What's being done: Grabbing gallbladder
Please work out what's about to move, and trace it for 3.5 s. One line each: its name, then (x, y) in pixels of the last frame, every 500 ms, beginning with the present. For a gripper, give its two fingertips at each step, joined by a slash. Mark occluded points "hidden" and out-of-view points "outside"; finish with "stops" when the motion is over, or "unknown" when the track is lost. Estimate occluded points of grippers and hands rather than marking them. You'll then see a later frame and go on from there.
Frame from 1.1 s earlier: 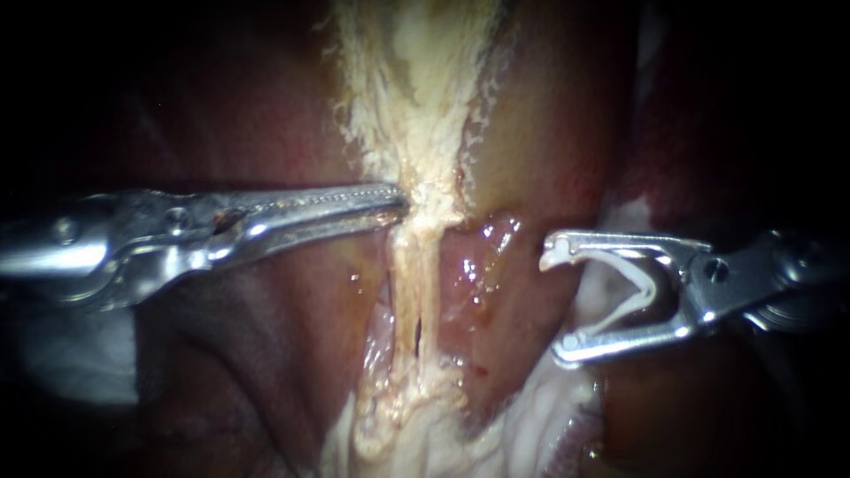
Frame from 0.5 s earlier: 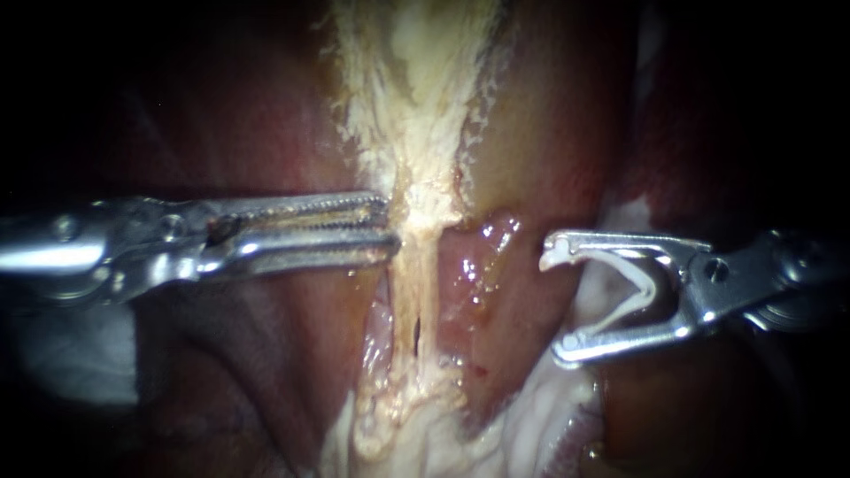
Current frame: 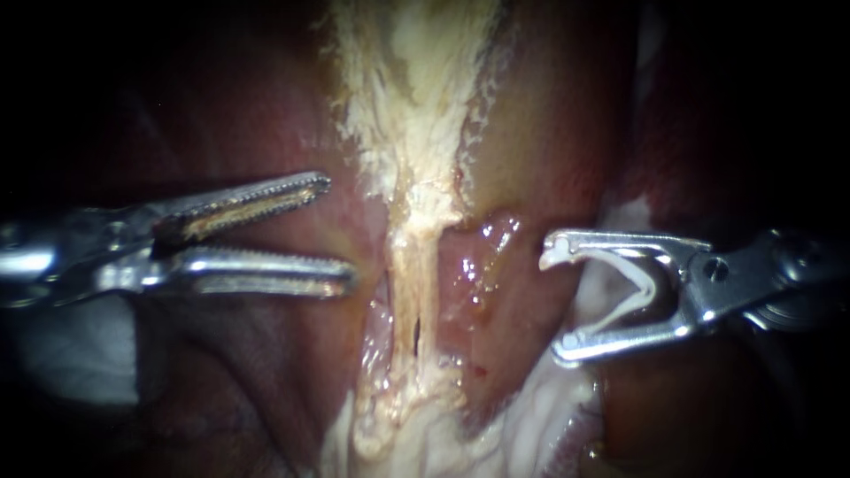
pale yellow gallbladder: (414, 94) (416, 93) (417, 92) (418, 89) (420, 78) (424, 79) (421, 82) (418, 84)
left gripper: (328, 181)/(356, 280) (353, 171)/(384, 267) (377, 161)/(413, 254) (393, 147)/(432, 235) (380, 126)/(417, 197) (387, 128)/(416, 175) (386, 141)/(402, 176) (384, 155)/(389, 176)

